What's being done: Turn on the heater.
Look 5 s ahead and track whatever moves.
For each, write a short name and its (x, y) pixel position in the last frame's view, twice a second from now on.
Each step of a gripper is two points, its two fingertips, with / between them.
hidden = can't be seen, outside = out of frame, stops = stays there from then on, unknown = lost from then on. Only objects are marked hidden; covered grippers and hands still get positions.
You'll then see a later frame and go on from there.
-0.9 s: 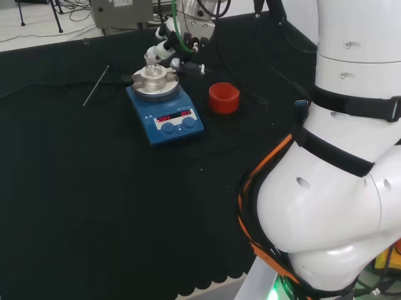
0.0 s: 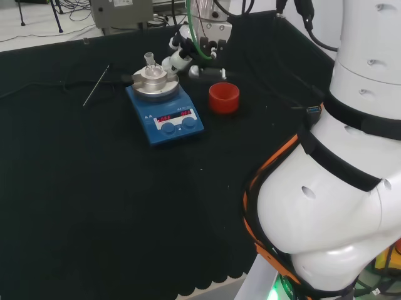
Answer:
robot gripper with white fingers: (167, 65)/(173, 45) (177, 81)/(178, 64) (183, 99)/(181, 82) (182, 110)/(177, 94) (180, 120)/(174, 106) (179, 127)/(171, 113) (178, 131)/(170, 117) (178, 133)/(170, 119) (177, 135)/(170, 121) stops

